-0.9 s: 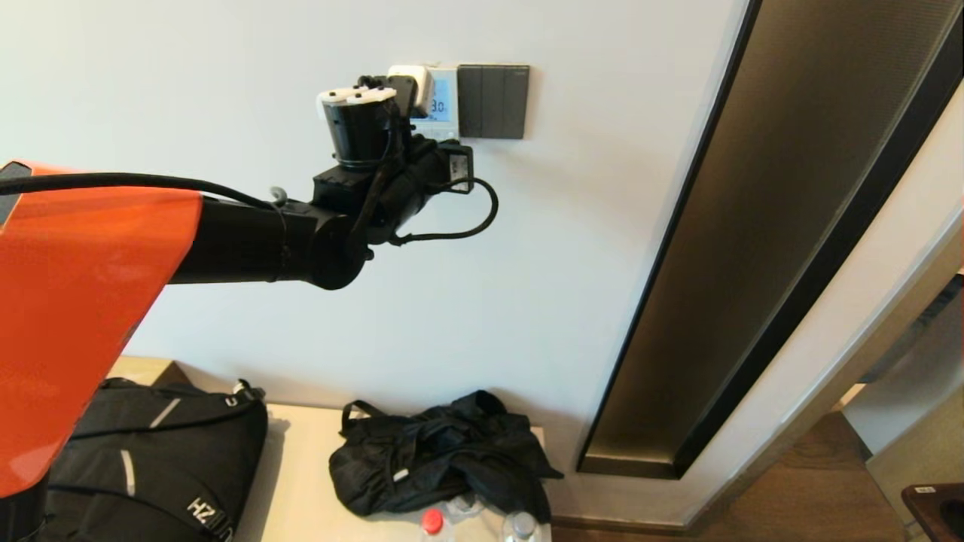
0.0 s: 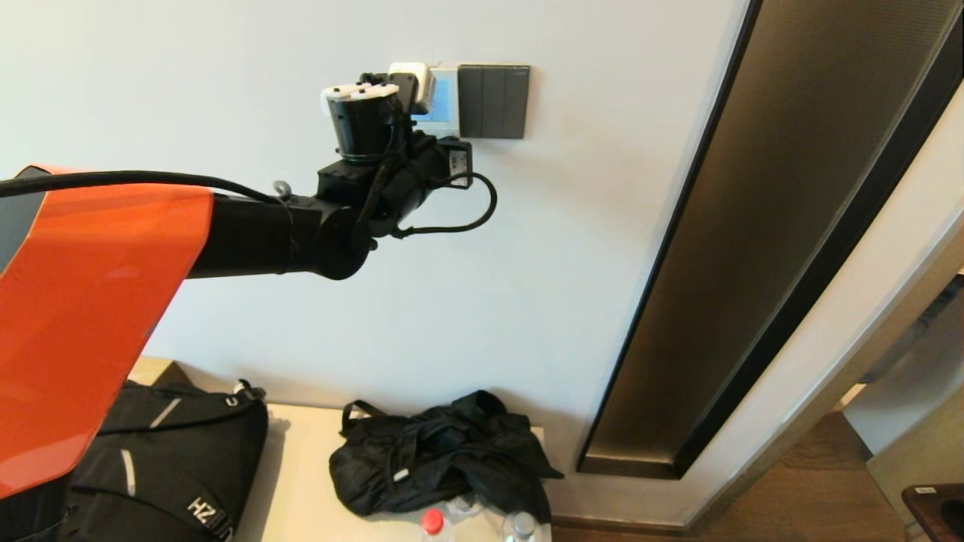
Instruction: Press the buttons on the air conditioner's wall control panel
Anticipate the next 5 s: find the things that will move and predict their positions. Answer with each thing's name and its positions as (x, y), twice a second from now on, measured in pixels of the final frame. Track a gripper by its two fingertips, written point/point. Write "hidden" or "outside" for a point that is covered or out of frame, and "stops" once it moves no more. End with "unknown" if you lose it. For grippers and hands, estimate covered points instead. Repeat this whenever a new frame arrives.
robot's left gripper: (456, 135)/(458, 135) (454, 136)/(455, 136) (444, 126)/(446, 126) (389, 116)/(391, 116) (227, 167)/(228, 167) (83, 277)/(85, 277) (67, 439)/(69, 439) outside outside outside outside

